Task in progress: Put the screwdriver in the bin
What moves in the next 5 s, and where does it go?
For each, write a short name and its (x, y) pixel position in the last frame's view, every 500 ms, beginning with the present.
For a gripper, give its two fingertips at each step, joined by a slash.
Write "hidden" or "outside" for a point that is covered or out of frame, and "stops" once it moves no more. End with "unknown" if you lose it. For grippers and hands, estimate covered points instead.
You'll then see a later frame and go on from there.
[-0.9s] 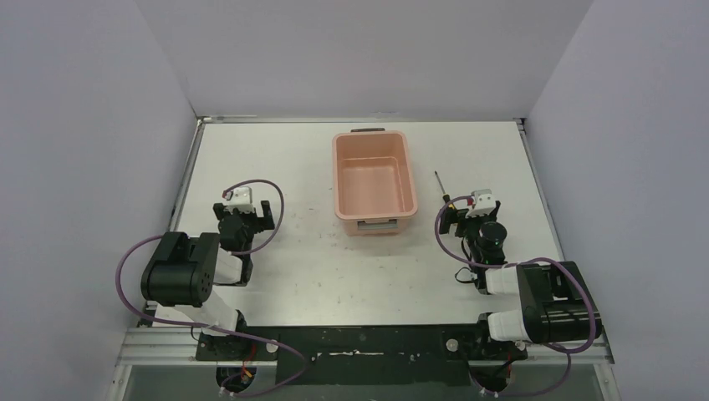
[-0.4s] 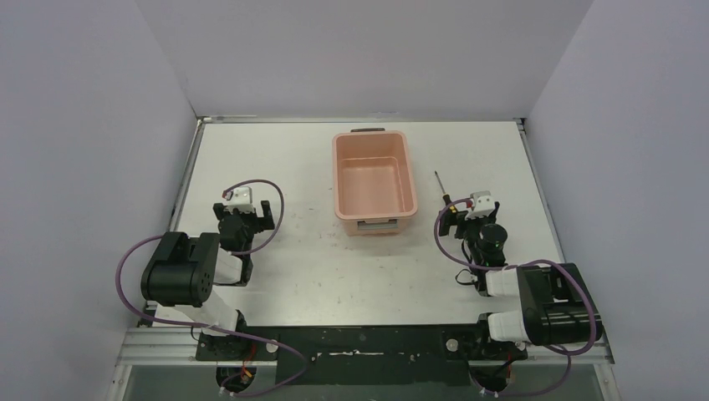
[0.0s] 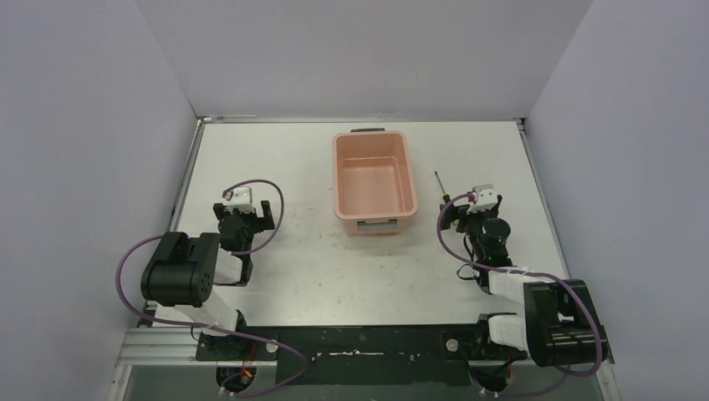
screwdriver with black and yellow handle: (448, 198) (448, 198) (448, 198) (448, 198) (448, 198) (448, 198) (448, 198) (448, 198) (449, 198) (451, 198) (457, 182)
right gripper: (446, 207)/(498, 199) (445, 186)/(498, 177) (446, 179)/(495, 175) (447, 171)/(491, 173) (442, 187)/(481, 189) (441, 200)/(474, 201) (441, 203)/(471, 204) (442, 204)/(469, 204) (445, 204)/(465, 204) (448, 204)/(461, 204) (453, 190)/(465, 189)

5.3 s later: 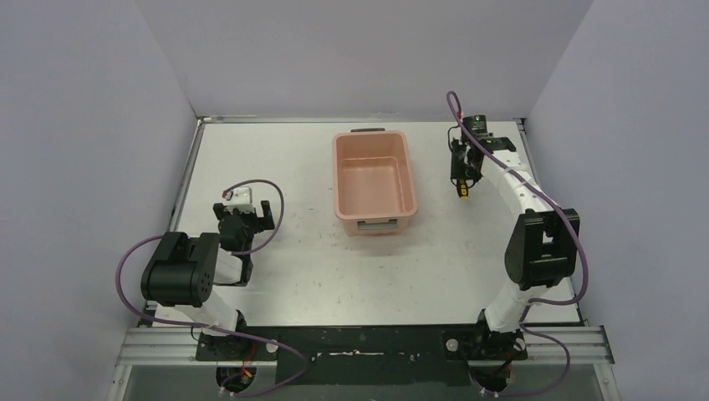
screwdriver with black and yellow handle: (460, 172) (454, 163) (415, 166) (388, 173) (381, 184) (375, 196) stops
right gripper: (455, 181)/(468, 179) (450, 171)/(463, 171) (411, 175)/(424, 174) (385, 181)/(398, 180) (378, 193)/(392, 191) (372, 206)/(392, 204) (364, 202)/(399, 199) (361, 186)/(400, 184) (364, 179)/(404, 176) (415, 167)/(454, 168) (449, 167)/(489, 169)

